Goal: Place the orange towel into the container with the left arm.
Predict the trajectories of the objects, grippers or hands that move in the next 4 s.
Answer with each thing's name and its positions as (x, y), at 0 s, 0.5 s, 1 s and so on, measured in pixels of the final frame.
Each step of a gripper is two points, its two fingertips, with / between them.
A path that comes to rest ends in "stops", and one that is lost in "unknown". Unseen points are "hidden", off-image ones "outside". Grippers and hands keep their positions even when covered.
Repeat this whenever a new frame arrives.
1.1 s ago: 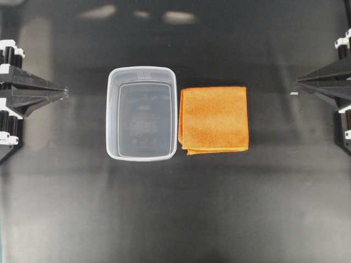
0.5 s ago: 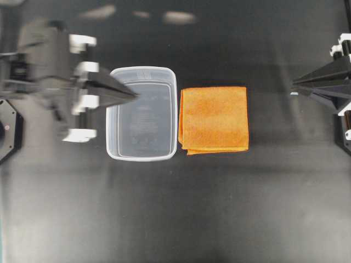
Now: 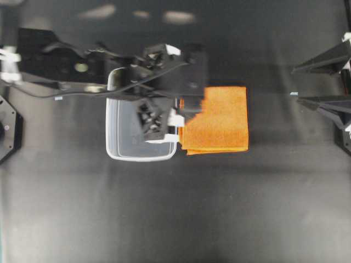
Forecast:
orange towel: (214, 119) (214, 119) (216, 117) (218, 114) (211, 111) (166, 109) (140, 108) (145, 112) (145, 112)
robot's left gripper: (193, 92)/(193, 117) (225, 100)/(222, 136) (218, 104)/(216, 136) (218, 124)/(217, 130) (229, 102)/(229, 108) (159, 94)/(158, 100) (140, 105)/(140, 111) (148, 108)/(147, 120) (148, 95)/(144, 131)
robot's right gripper: (301, 103)/(295, 65) (321, 102)/(312, 57) (324, 102)/(314, 58) (323, 103)/(313, 58) (322, 103)/(313, 59) (321, 104)/(312, 60) stops

